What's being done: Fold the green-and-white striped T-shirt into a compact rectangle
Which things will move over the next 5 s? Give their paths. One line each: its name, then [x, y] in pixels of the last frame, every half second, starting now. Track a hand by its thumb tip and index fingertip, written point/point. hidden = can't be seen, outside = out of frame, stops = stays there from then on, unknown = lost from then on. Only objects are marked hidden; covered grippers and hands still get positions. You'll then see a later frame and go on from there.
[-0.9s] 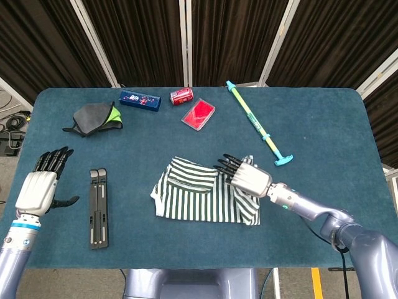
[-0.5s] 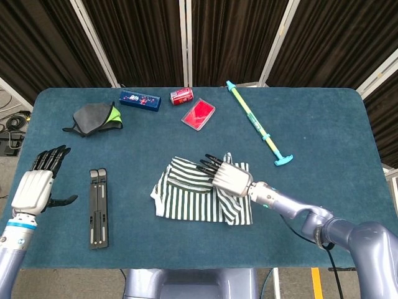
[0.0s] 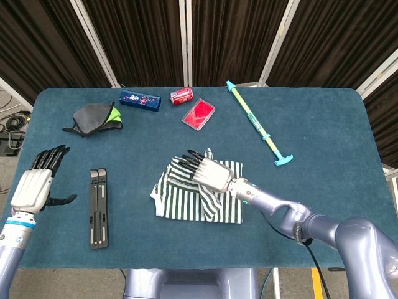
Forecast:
right robot hand: [195, 174]/[190, 176] [178, 174]/[171, 176] [168, 172]/[163, 174] [166, 171]/[158, 169] [169, 172]/[148, 157] [180, 180]/[162, 166] [173, 190]/[156, 175] [159, 195]/[137, 182] [164, 189]/[142, 175] [182, 177]/[161, 160] [240, 178]/[228, 150]

